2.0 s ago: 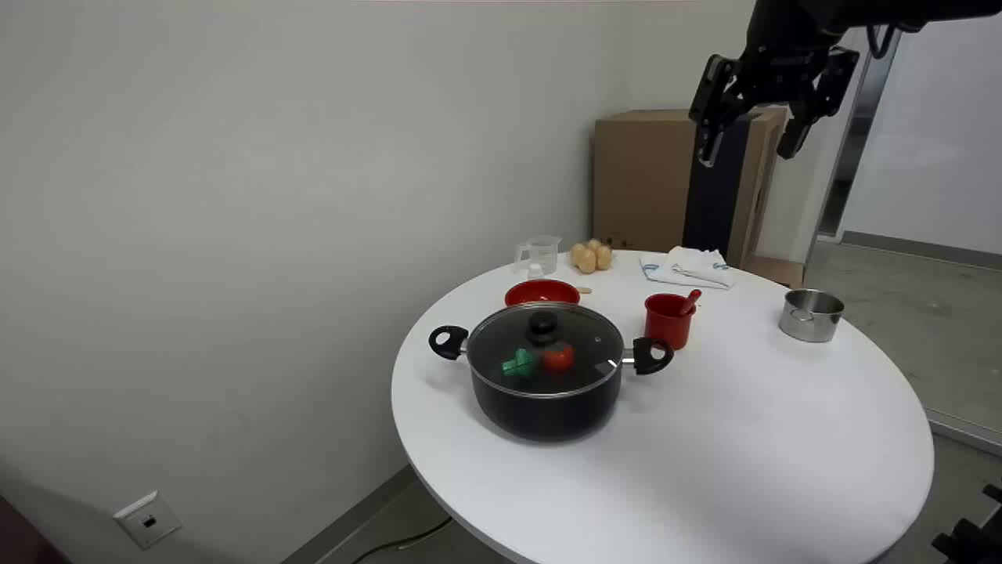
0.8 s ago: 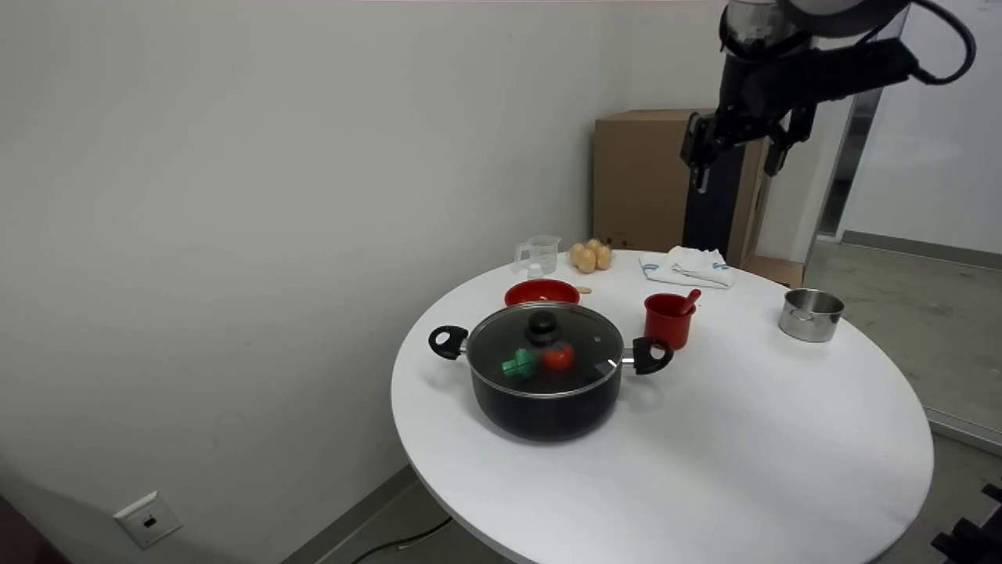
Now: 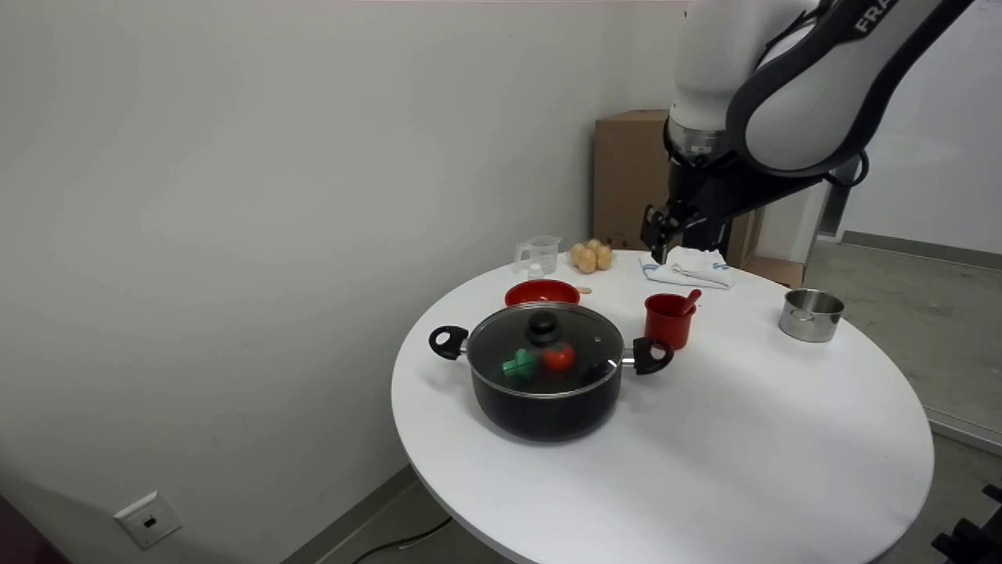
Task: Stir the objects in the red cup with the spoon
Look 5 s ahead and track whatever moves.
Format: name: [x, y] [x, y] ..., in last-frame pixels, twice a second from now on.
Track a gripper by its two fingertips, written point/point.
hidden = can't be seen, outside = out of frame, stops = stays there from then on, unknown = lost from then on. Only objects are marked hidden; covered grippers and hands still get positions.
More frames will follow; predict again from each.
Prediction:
gripper: [708, 240]/[658, 261] [737, 254]/[687, 275] [732, 263]/[682, 281] [714, 280]/[665, 296] [692, 301]/[657, 312] [681, 306]/[670, 310] [681, 297]/[656, 304] [689, 281]/[641, 293] [685, 279]/[635, 291] [684, 284]/[636, 296] [683, 289]/[656, 296]

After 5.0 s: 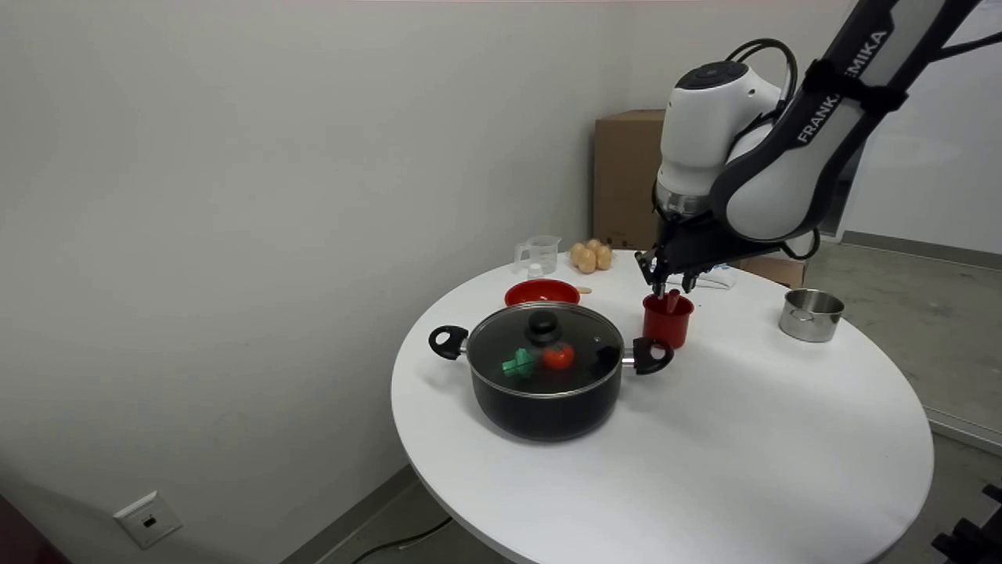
red cup: [667, 321] [663, 321] [660, 321] [652, 323] [648, 326] [661, 328] [657, 329] [656, 326] [652, 326] [637, 330] [640, 324]
red-handled spoon: [667, 315] [665, 314] [661, 311] [656, 308] [662, 304] [679, 303] [663, 303] [667, 295] [663, 298] [642, 305] [651, 293]
gripper: [683, 289]/[656, 296] [674, 290]/[664, 293] [673, 286]/[662, 287] [671, 284]/[661, 282] [684, 276]/[673, 273] [700, 271]/[689, 269] [674, 273]/[663, 272] [678, 259]/[667, 257] [680, 271]/[669, 269] [657, 272]/[646, 271] [674, 245]/[664, 243]

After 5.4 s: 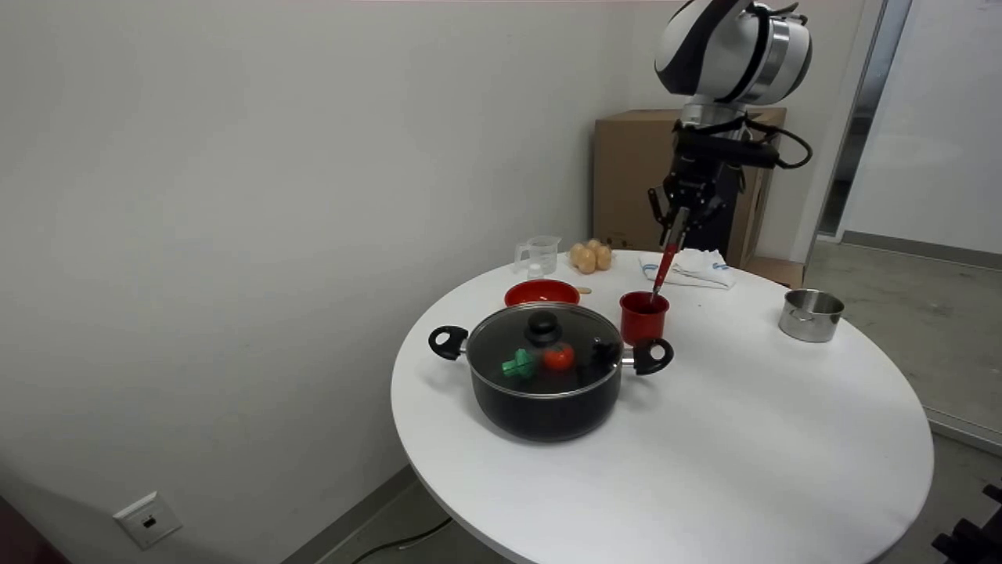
red cup: [642, 320] [629, 327] [630, 327] [634, 326] [647, 332] [669, 344] [673, 349] [658, 348] [644, 350] [651, 348] [672, 343]
red-handled spoon: [658, 284] [637, 303] [644, 297] [656, 290] [671, 304] [696, 316] [695, 311] [666, 301] [661, 312] [674, 311] [700, 301]
gripper: [676, 253]/[665, 251] [654, 276]/[643, 274] [656, 266]/[645, 264] [679, 258]/[668, 256] [691, 277]/[680, 275] [722, 291]/[710, 289] [727, 278]/[715, 275] [682, 271]/[671, 268] [672, 289]/[660, 286] [709, 280]/[698, 276] [744, 272]/[733, 267]

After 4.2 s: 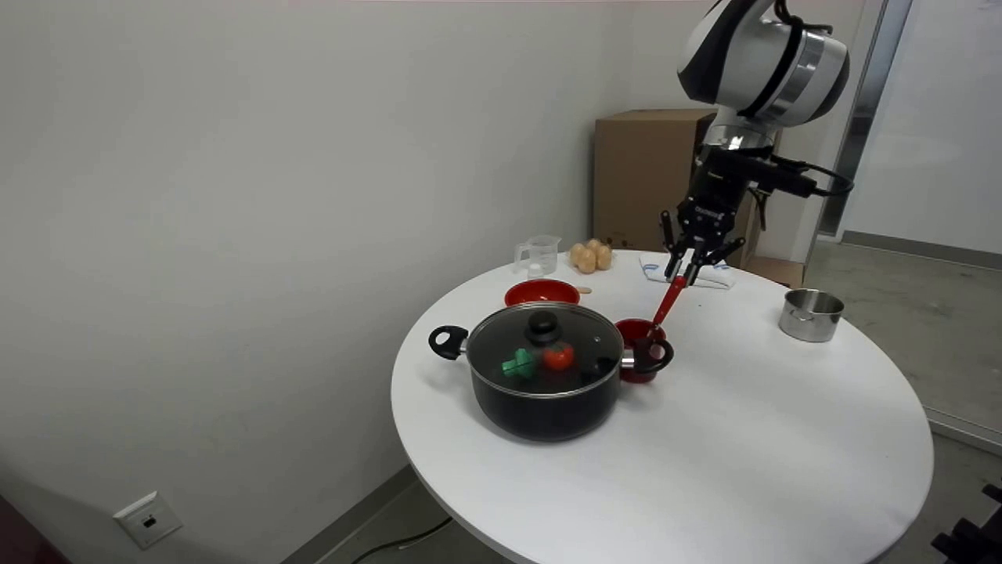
red cup: [639, 351] [659, 346] [680, 342] [684, 341] [656, 350] [657, 352] [690, 347] [696, 344] [693, 343] stops
red-handled spoon: [659, 316] [684, 307] [710, 298] [715, 296] [680, 309] [682, 316] [725, 314] [721, 306] [711, 303] stops
gripper: [683, 289]/[672, 286] [726, 274]/[715, 269] [755, 270]/[744, 266] [737, 266]/[726, 261] [682, 286]/[671, 281] [705, 292]/[694, 287] [759, 284]/[747, 279] [760, 275]/[749, 270] [722, 284]/[711, 279] [726, 290]/[715, 286] [739, 271]/[728, 267]

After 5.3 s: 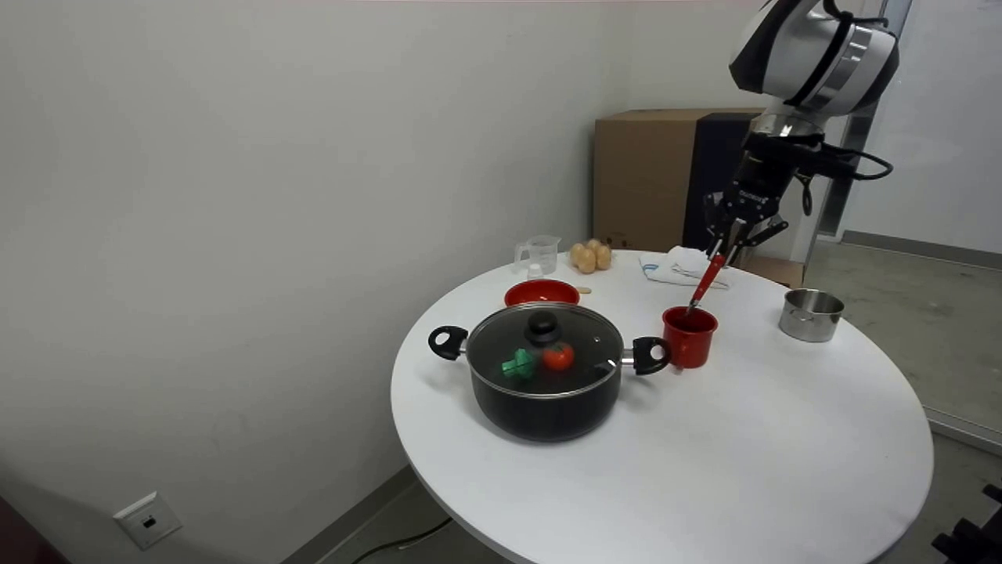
red cup: [687, 337] [649, 347] [658, 347] [662, 341] [658, 338] [650, 339] [646, 340] [647, 338] [649, 337] [645, 345] [660, 346]
red-handled spoon: [698, 295] [657, 318] [676, 315] [681, 293] [674, 287] [667, 304] [662, 313] [661, 307] [661, 301] [660, 312] [687, 307]
gripper: [723, 269]/[712, 264] [680, 290]/[669, 287] [694, 294]/[683, 290] [716, 263]/[705, 259] [685, 249]/[675, 245] [674, 272]/[663, 268] [701, 291]/[690, 287] [730, 278]/[719, 274] [703, 265]/[692, 261] [679, 288]/[667, 284] [714, 284]/[703, 280]

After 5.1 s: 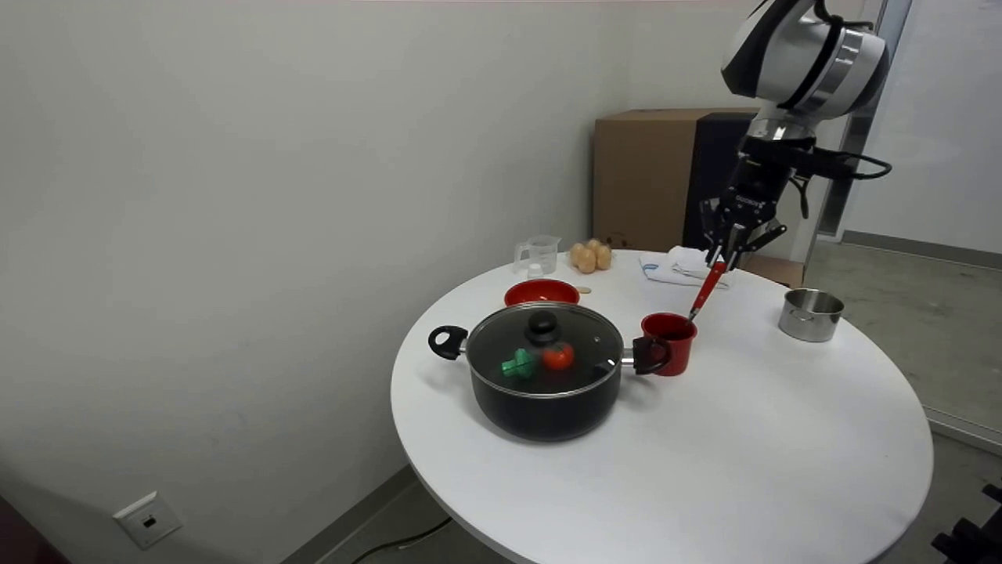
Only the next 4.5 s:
red cup: [667, 345] [661, 342] [630, 345] [641, 345] [666, 340] [667, 340] [664, 344] stops
red-handled spoon: [698, 302] [672, 289] [639, 309] [665, 306] [697, 283] [675, 289] [678, 308] [682, 326] [676, 334] [670, 343]
gripper: [724, 275]/[713, 271] [700, 258]/[689, 254] [659, 284]/[648, 281] [694, 281]/[683, 277] [728, 254]/[717, 250] [705, 258]/[694, 254] [691, 280]/[680, 276] [709, 298]/[697, 295] [718, 330]/[689, 326] [731, 316]/[677, 314]

